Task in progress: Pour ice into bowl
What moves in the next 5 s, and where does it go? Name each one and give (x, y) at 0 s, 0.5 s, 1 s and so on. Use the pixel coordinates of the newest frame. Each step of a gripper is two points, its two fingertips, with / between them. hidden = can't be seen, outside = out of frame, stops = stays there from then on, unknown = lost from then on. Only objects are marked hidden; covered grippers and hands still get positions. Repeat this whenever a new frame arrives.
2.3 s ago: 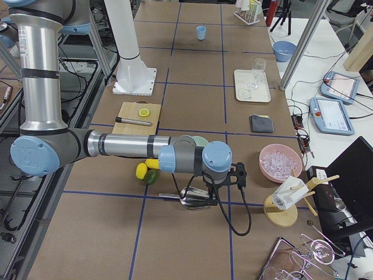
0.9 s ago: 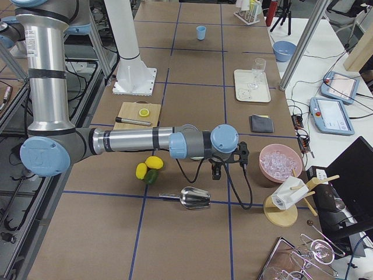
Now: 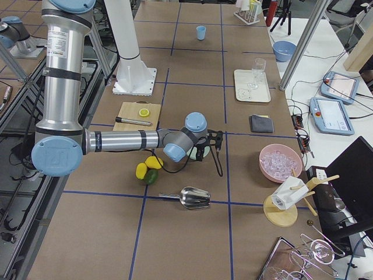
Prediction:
pale green bowl: (196, 149) (196, 149) (196, 148) (197, 143) (197, 122) (200, 94) (202, 73) (201, 68) (201, 63) stops
robot's left gripper: outside/(204, 4) (202, 2)/(201, 6) (201, 4)/(200, 8) (200, 9)/(199, 13) (199, 11)/(198, 15) (197, 13)/(196, 18) (197, 14)/(196, 18) (193, 21)/(192, 26) (195, 22)/(195, 27) (197, 24)/(197, 30) (198, 27)/(199, 33)
robot's right gripper: (205, 142)/(202, 158) (195, 149)/(192, 165) (194, 151)/(192, 163) (193, 152)/(193, 153) (199, 129)/(198, 130) (203, 99)/(203, 100) (195, 78)/(195, 79) (196, 70)/(195, 70) (197, 68)/(197, 68) (198, 68)/(198, 69) (201, 64)/(199, 68)

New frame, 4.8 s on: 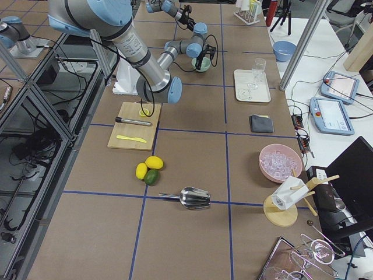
light blue cup: hidden hidden hidden hidden hidden hidden hidden (201, 34) (202, 36) (203, 37) (203, 41)
robot's left gripper: (198, 26)/(198, 32) (199, 28)/(199, 34) (200, 29)/(200, 35) (200, 31)/(200, 37) (200, 32)/(200, 37) (200, 32)/(200, 37) (200, 32)/(200, 38) (201, 32)/(201, 37) (203, 31)/(203, 36) (203, 36)/(201, 41) (205, 42)/(202, 47)
robot's right gripper: (199, 68)/(199, 69) (203, 58)/(200, 67) (204, 55)/(201, 65) (205, 57)/(201, 67) (206, 59)/(202, 69) (204, 64)/(201, 74) (201, 71)/(198, 81) (200, 78)/(198, 88) (199, 84)/(197, 94) (198, 88)/(196, 98) (198, 89)/(196, 99)

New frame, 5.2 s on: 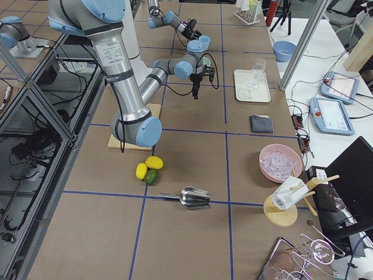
light blue cup: (203, 43) (207, 35) (207, 35) (207, 39) stops
robot's left gripper: (205, 42)/(203, 48) (211, 33)/(209, 40) (210, 32)/(209, 40) (210, 36)/(208, 45) (211, 36)/(209, 45) (212, 34)/(210, 42) (211, 35)/(209, 42) (210, 37)/(209, 43) (210, 36)/(209, 42) stops
robot's right gripper: (198, 88)/(196, 99) (198, 88)/(196, 99) (199, 87)/(197, 98) (199, 87)/(197, 97) (199, 86)/(197, 97) (199, 86)/(197, 96) (199, 85)/(197, 96) (199, 85)/(197, 95) (199, 85)/(197, 95) (199, 83)/(196, 93) (198, 81)/(196, 92)

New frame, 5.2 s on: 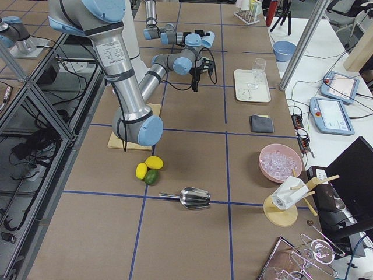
light blue cup: (207, 40) (207, 39) (206, 39) (204, 39) (202, 37) (201, 29) (201, 28) (202, 28) stops
robot's left gripper: (210, 34)/(209, 39) (210, 32)/(209, 37) (210, 34)/(207, 40) (207, 37)/(203, 45) (206, 35)/(202, 43) (205, 27)/(201, 34) (204, 26)/(200, 33) (202, 29)/(199, 34) (203, 27)/(202, 31) stops

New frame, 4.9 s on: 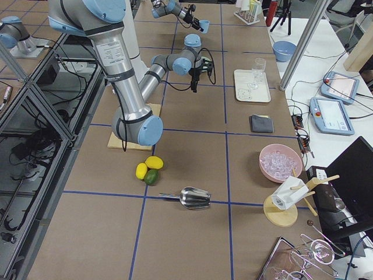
robot's left gripper: (204, 27)/(203, 31) (205, 28)/(205, 32) (205, 29)/(205, 33) (205, 30)/(205, 34) (204, 28)/(204, 34) (203, 31)/(202, 36) (200, 27)/(199, 33) (194, 22)/(192, 27) (190, 22)/(187, 26) (200, 18)/(196, 25) (209, 13)/(204, 20)
robot's right gripper: (198, 81)/(195, 92) (197, 81)/(195, 92) (198, 81)/(195, 92) (198, 81)/(195, 92) (198, 81)/(195, 92) (198, 81)/(195, 92) (197, 81)/(195, 92) (197, 80)/(195, 91) (200, 74)/(198, 85) (204, 69)/(202, 79) (209, 63)/(208, 73)

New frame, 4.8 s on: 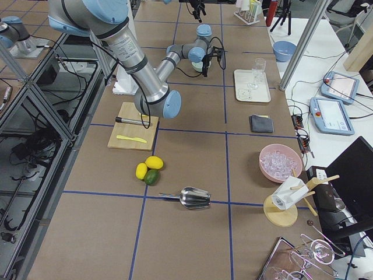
pale green bowl: (201, 64) (201, 64) (201, 64) (201, 64) (201, 63) (200, 65) (202, 91) (204, 116) (201, 129) (197, 142) (195, 148)
robot's left gripper: (205, 15)/(201, 22) (212, 9)/(207, 16) (218, 3)/(214, 10) (222, 2)/(218, 9) (225, 1)/(220, 8) outside/(221, 5) outside outside/(215, 0) stops
robot's right gripper: (207, 66)/(205, 77) (209, 60)/(207, 70) (203, 63)/(201, 72) (201, 68)/(200, 73) (200, 70)/(200, 71) (198, 72)/(198, 72) (204, 92)/(204, 92) (205, 125)/(205, 125) (197, 145)/(197, 146) (196, 153)/(196, 154) (196, 157)/(196, 158)

